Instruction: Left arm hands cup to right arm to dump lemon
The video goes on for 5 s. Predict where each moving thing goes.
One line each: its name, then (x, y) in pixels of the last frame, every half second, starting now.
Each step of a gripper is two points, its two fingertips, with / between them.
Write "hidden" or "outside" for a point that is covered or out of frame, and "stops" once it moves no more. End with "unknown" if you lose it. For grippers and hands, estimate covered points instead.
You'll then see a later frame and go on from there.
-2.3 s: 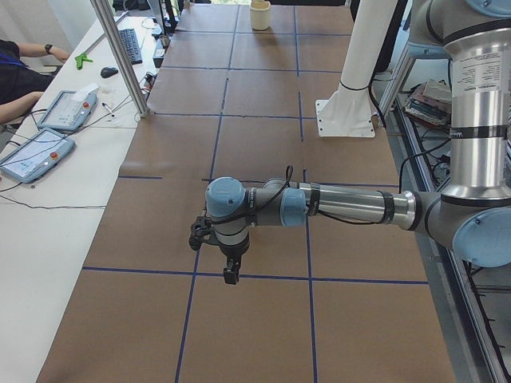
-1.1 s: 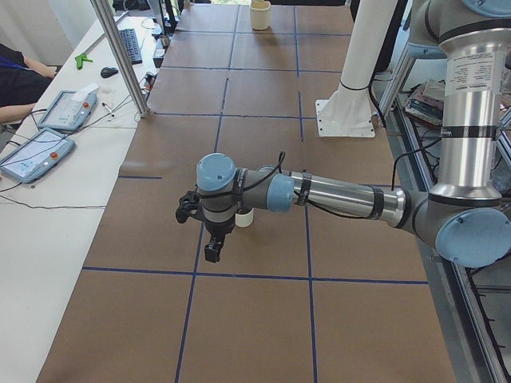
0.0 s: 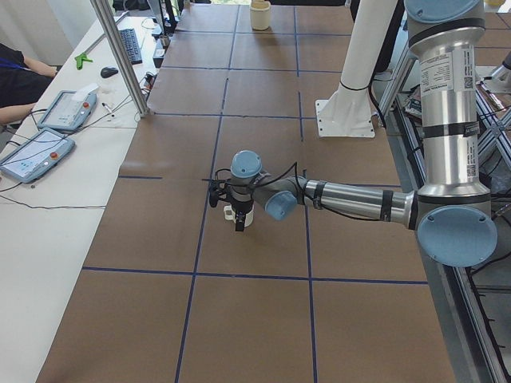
white mug: (242, 215) (241, 214) (241, 212) (240, 210) (231, 187) (224, 153) (224, 126) (226, 113) (228, 105) (231, 97) (234, 90)
robot's left gripper: (238, 229)/(240, 207) (242, 229)/(243, 208) (240, 224)/(241, 213) (240, 214)/(240, 213) (234, 199)/(234, 198) (224, 155)/(224, 154) (227, 125)/(227, 124) (228, 113)/(228, 112) (231, 104)/(231, 103) (236, 96)/(235, 96) (241, 89)/(241, 89)
robot's right gripper: (269, 7)/(268, 0) (269, 7)/(268, 0) (269, 7)/(268, 0) (269, 7)/(268, 0) (266, 7)/(264, 0) (253, 17)/(247, 11) (242, 34)/(232, 29) (237, 57)/(224, 52) (245, 79)/(232, 72) (253, 87)/(240, 81) (252, 87)/(239, 80)

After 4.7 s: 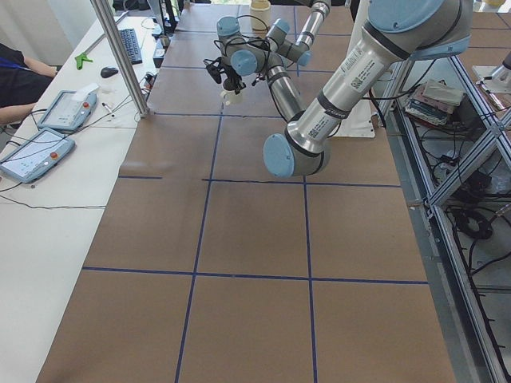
white mug: (232, 94) (236, 89) (239, 84) (241, 81) (242, 79) (241, 78) (240, 77) (233, 64) (226, 51) (237, 30) (251, 12)
robot's left gripper: (238, 94)/(237, 93) (242, 87)/(242, 86) (245, 84)/(245, 83) (247, 82)/(247, 82) (249, 79)/(248, 79) (249, 79)/(248, 78) (248, 82)/(240, 70) (241, 117)/(236, 101) (230, 146)/(233, 130) (226, 160)/(231, 143) (227, 161)/(231, 144)
robot's right gripper: (253, 88)/(240, 81) (252, 86)/(239, 80) (253, 87)/(239, 80) (253, 87)/(240, 80) (253, 87)/(240, 80) (252, 87)/(240, 80) (251, 87)/(239, 80) (245, 85)/(234, 77) (234, 67)/(227, 60) (241, 40)/(236, 33) (257, 25)/(252, 19)

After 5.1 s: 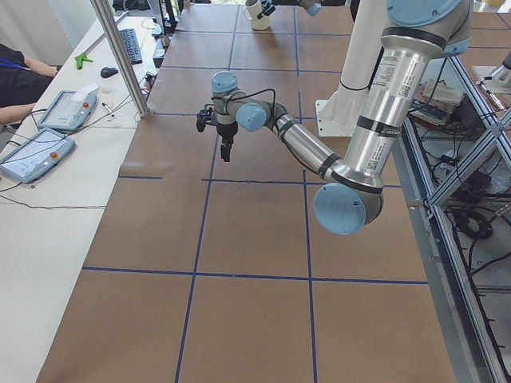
white mug: (254, 8) (260, 4) (264, 2) (263, 1) (263, 1) hidden hidden hidden hidden hidden hidden
robot's right gripper: (260, 23)/(255, 18) (270, 15)/(266, 13) (272, 8)/(270, 12) (270, 5)/(270, 14) outside/(268, 9) outside/(265, 3) outside outside outside outside outside/(265, 2)

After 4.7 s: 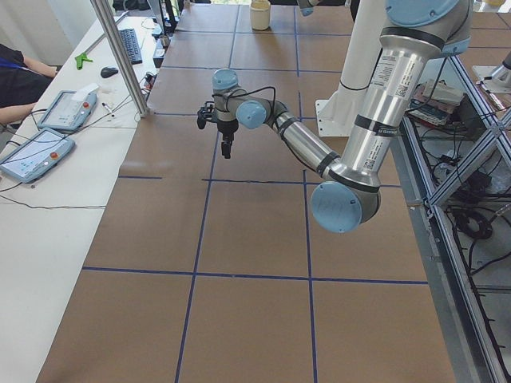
white mug: hidden hidden hidden (229, 1) (225, 16) (217, 42) (215, 62) (225, 72) (233, 81) stops
robot's left gripper: (228, 158)/(231, 141) (228, 159)/(231, 142) (228, 159)/(231, 142) (230, 156)/(234, 140) (233, 149)/(236, 132) (237, 135)/(238, 119) (235, 117)/(233, 101) (234, 104)/(232, 88) (230, 97)/(227, 82) (230, 95)/(227, 81) (234, 94)/(232, 81)
robot's right gripper: outside outside/(265, 3) outside/(256, 0) (243, 2)/(239, 2) (225, 18)/(220, 16) (215, 52)/(211, 47) (224, 83)/(220, 73) (231, 91)/(225, 80) (237, 96)/(232, 85) stops

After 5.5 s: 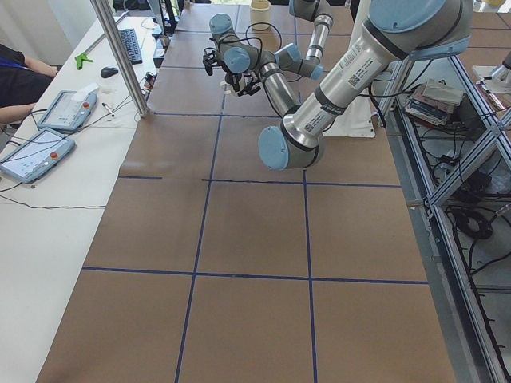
white mug: (235, 84) (235, 84) (235, 85) (236, 87) (236, 90) (228, 94) (213, 98) (200, 105) (200, 125) (202, 145) (215, 166)
robot's left gripper: (237, 92)/(235, 83) (239, 91)/(238, 85) (240, 89)/(239, 87) (239, 90)/(239, 88) (238, 92)/(238, 91) (234, 98)/(234, 97) (219, 102)/(219, 102) (204, 109)/(203, 108) (195, 131)/(195, 130) (203, 148)/(203, 147) (219, 170)/(219, 169)
robot's right gripper: (239, 97)/(233, 86) (240, 98)/(234, 87) (241, 98)/(234, 87) (241, 99)/(235, 88) (245, 99)/(237, 87) (246, 100)/(239, 88) (246, 98)/(239, 88) (249, 94)/(241, 85) (245, 93)/(237, 82) (227, 85)/(220, 74) (216, 60)/(212, 51)

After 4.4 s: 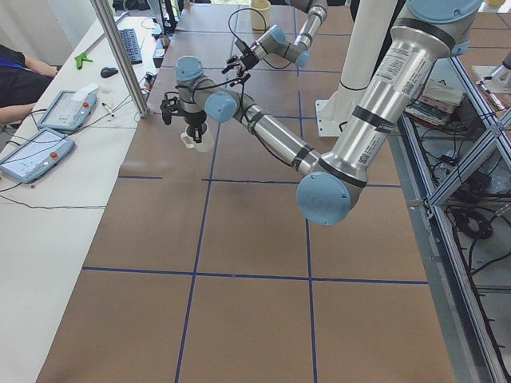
white mug: (200, 140) (212, 162) (224, 184) (235, 203) (234, 213) (234, 216) (234, 216) hidden hidden hidden (233, 216)
robot's left gripper: (200, 143)/(200, 143) (216, 164)/(216, 163) (228, 190)/(228, 189) (233, 206)/(233, 206) (232, 217)/(232, 216) (233, 221)/(234, 215) (235, 235)/(242, 213) (247, 263)/(254, 236) (254, 269)/(259, 240) (251, 267)/(257, 238) (254, 273)/(259, 244)
robot's right gripper: (231, 88)/(224, 77) (218, 67)/(213, 58) (217, 39)/(214, 32) (231, 27)/(226, 22) (240, 22)/(236, 17) (244, 23)/(240, 18) (247, 17)/(243, 12) (253, 2)/outside (260, 1)/outside (262, 5)/outside (264, 9)/(262, 3)

